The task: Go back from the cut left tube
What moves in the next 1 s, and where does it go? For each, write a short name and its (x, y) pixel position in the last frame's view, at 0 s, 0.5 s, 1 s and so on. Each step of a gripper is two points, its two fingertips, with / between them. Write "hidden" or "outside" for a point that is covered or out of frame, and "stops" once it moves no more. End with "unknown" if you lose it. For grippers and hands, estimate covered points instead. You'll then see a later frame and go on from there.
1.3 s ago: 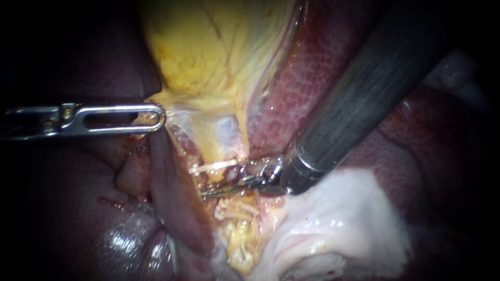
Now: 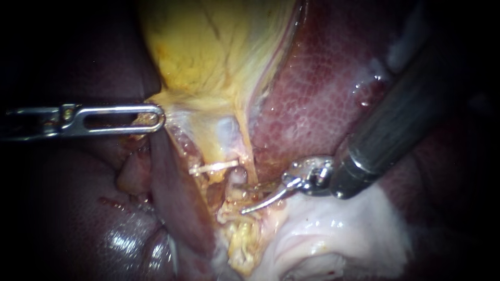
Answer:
left gripper: (165, 116)/(162, 119) (166, 117)/(164, 120) (175, 124)/(172, 127)
right gripper (curved scissors): (232, 190)/(241, 212) (277, 148)/(289, 183) (289, 137)/(299, 176)

